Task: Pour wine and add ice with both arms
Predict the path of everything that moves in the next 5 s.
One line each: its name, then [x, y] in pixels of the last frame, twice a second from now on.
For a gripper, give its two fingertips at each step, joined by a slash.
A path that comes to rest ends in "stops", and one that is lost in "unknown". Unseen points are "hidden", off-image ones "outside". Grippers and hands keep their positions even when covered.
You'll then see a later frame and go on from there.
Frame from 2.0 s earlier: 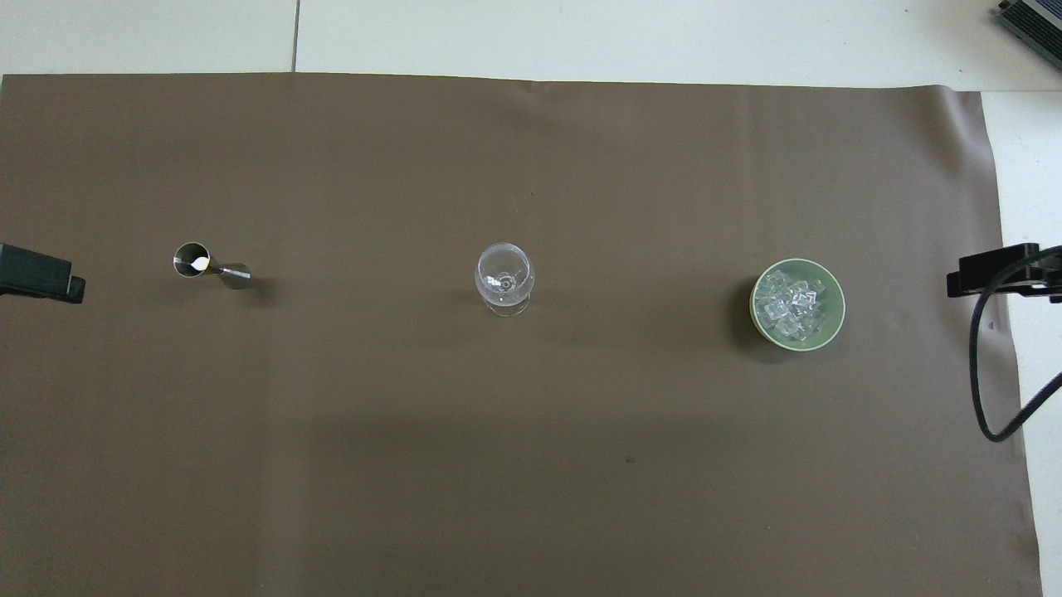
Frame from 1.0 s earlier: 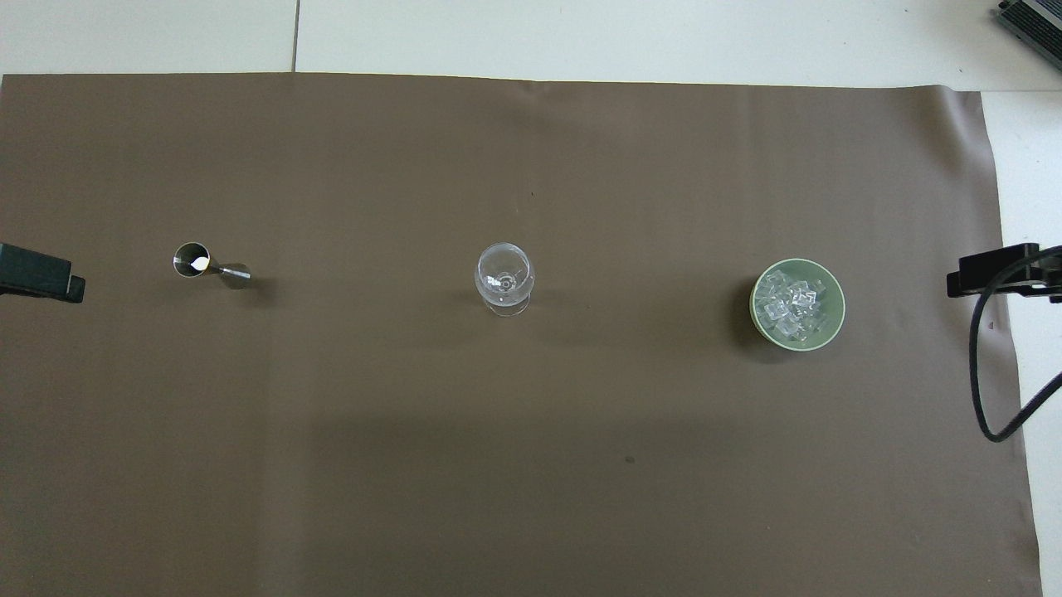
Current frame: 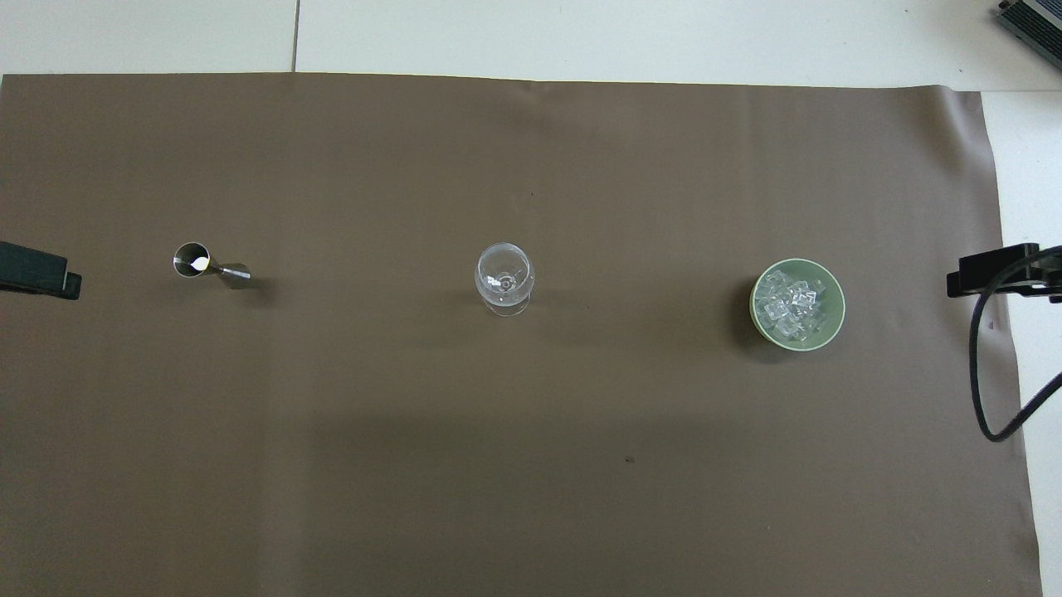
robot's left gripper: [68, 286]/outside [68, 286]/outside [68, 286]/outside [69, 285]/outside [74, 277]/outside [96, 242]/[7, 246] [98, 210]/[20, 229] [122, 197]/[69, 242] [115, 182]/[97, 246] [100, 178]/[105, 248] [119, 169]/[127, 239]

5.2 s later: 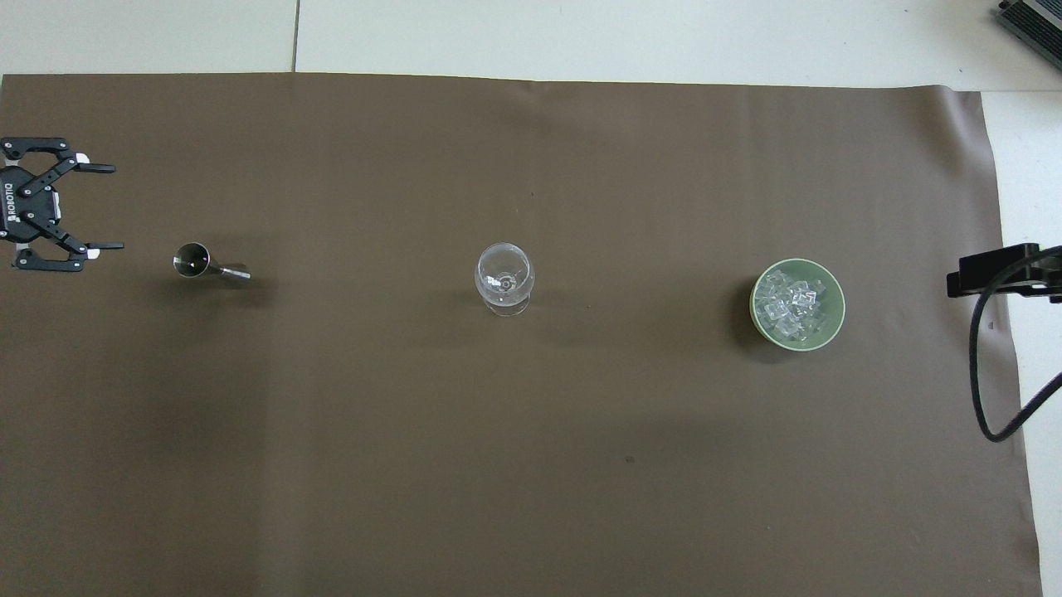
robot's left gripper: [129, 161]/[141, 230] [104, 156]/[122, 223] [118, 145]/[136, 211] [129, 147]/[145, 213] [122, 184]/[132, 245] [139, 204]/[145, 265] [173, 229]/[178, 288] [189, 244]/[195, 301] [200, 248]/[210, 303] stops

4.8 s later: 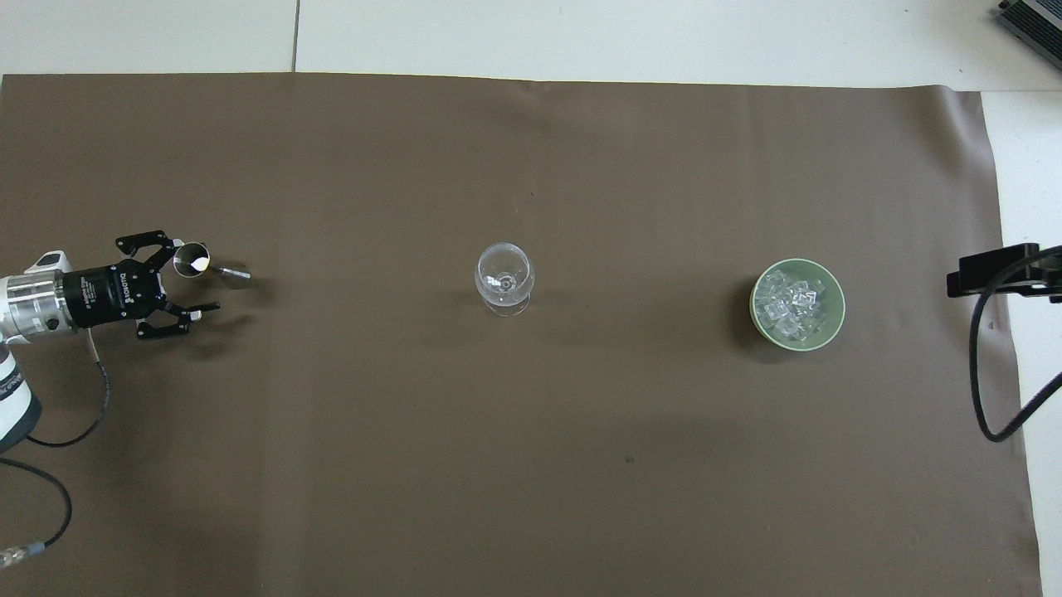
steel jigger: [212, 267] [212, 267] [212, 267] [212, 267] [212, 267] [209, 265] [206, 264] [206, 249] [227, 222] [242, 211] [248, 190]
robot's left gripper: [199, 246]/[214, 299] [201, 248]/[220, 297] [210, 249]/[228, 297] [210, 249]/[228, 293] [212, 249]/[227, 285] [216, 259]/[222, 270] [212, 256]/[217, 268] [213, 247]/[219, 259] [237, 219]/[242, 231] [252, 195]/[258, 207] [265, 180]/[270, 194]

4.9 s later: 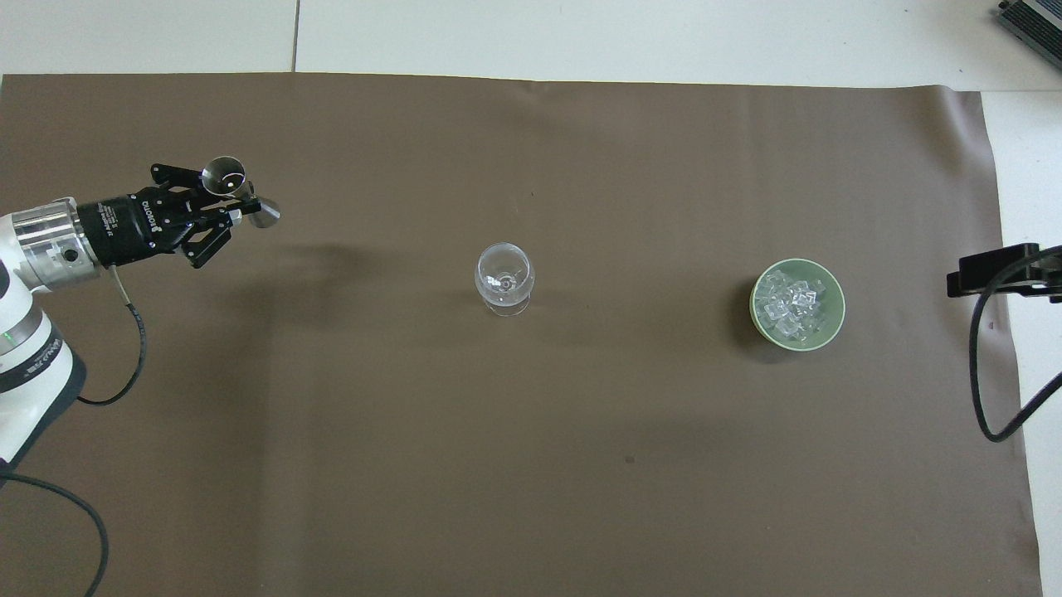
steel jigger: [242, 192] [302, 173] [372, 168] [429, 170] [448, 187] [458, 205] [468, 220] [476, 226] [474, 224] [471, 217] [471, 214]
robot's left gripper: [262, 182]/[268, 196] [326, 167]/[331, 182] [386, 167]/[391, 182] [429, 168]/[436, 183] [451, 188]/[457, 203] [444, 192]/[449, 209] [460, 205]/[463, 221] [466, 210]/[467, 226] [463, 203]/[465, 218] [465, 198]/[465, 213] [465, 195]/[464, 209]

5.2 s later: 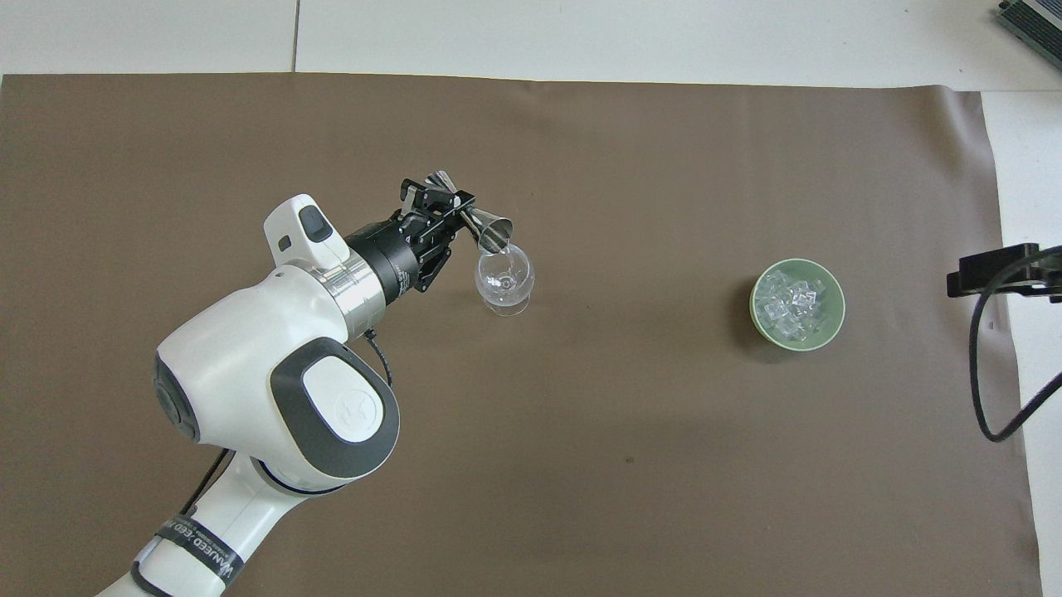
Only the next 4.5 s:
steel jigger: [471, 214] [465, 210] [460, 208] [457, 209] [462, 211] [469, 213] [471, 214] [469, 212] [449, 204] [411, 191]
robot's left gripper: [465, 194]/[464, 209] [459, 191]/[457, 205] [455, 189]/[452, 201] [459, 194]/[453, 205] [467, 198]/[460, 207] [470, 199]/[461, 207] [474, 201]/[464, 208] [472, 197]/[462, 204] [457, 191]/[450, 200] [411, 173]/[406, 185]

